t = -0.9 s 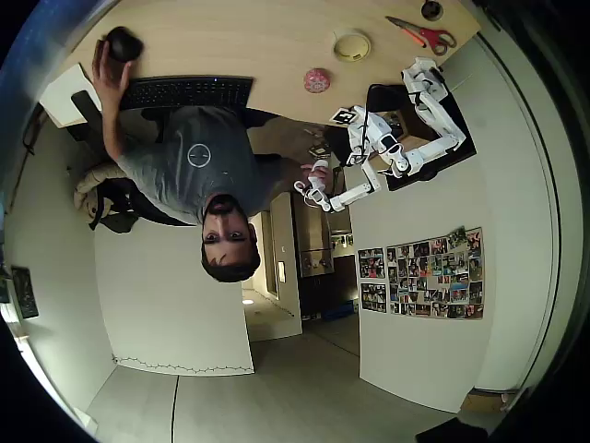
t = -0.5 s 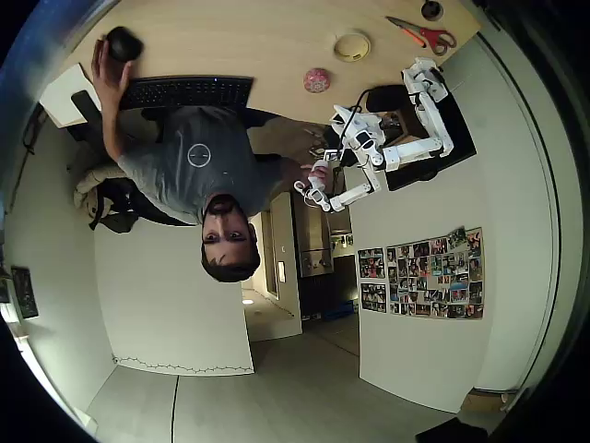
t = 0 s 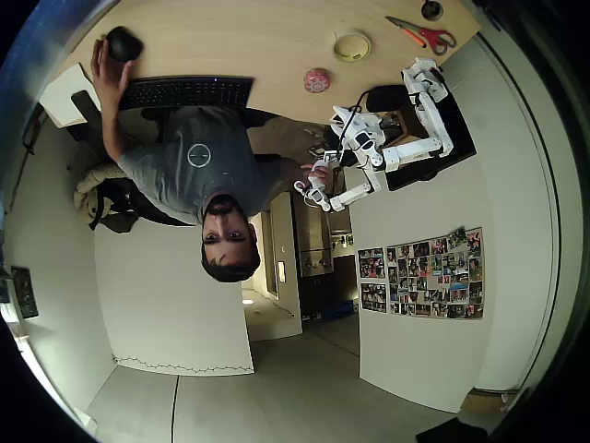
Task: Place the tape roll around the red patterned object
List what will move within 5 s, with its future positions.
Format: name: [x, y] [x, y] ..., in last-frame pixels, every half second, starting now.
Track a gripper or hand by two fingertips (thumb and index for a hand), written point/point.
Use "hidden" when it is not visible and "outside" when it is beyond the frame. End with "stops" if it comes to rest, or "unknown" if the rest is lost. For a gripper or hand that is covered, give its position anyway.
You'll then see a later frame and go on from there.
white robot gripper: [331, 119]/[334, 106] [331, 119]/[334, 106] [331, 119]/[334, 106] [339, 116]/[346, 99] [356, 100]/[368, 80] [362, 86]/[380, 66] [353, 67]/[373, 49] [348, 55]/[368, 38] [356, 52]/[376, 35] [356, 49]/[374, 35] [362, 44]/[369, 37]
human hand on the right: [302, 167]/[303, 183] [302, 167]/[303, 183] [303, 167]/[304, 183] [309, 161]/[310, 179] [314, 147]/[315, 166] [314, 137]/[317, 154] [313, 125]/[311, 141] [314, 119]/[309, 133] [318, 116]/[311, 131] [316, 119]/[310, 132] [312, 121]/[313, 136]

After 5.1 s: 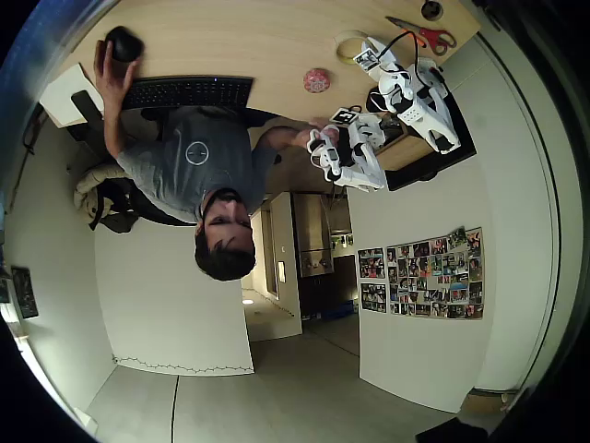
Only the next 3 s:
masking tape roll: [352, 47] [351, 62] [333, 90] [319, 99] [317, 93] [321, 78] [321, 78]
white robot gripper: [363, 42]/[368, 37] [365, 56]/[370, 49] [344, 84]/[346, 75] [326, 93]/[327, 85] [324, 88]/[326, 80] [321, 93]/[327, 79] [333, 105]/[339, 86]
human hand on the left: [136, 61]/[111, 42] [135, 62]/[110, 42] [135, 62]/[110, 42] [136, 61]/[110, 41] [136, 61]/[111, 41] [136, 61]/[111, 41] [193, 129]/[200, 116]
human hand on the right: [312, 121]/[314, 137] [306, 143]/[313, 160] [298, 158]/[302, 173] [290, 159]/[294, 173] [292, 154]/[293, 169] [294, 155]/[293, 173] [302, 163]/[303, 180]

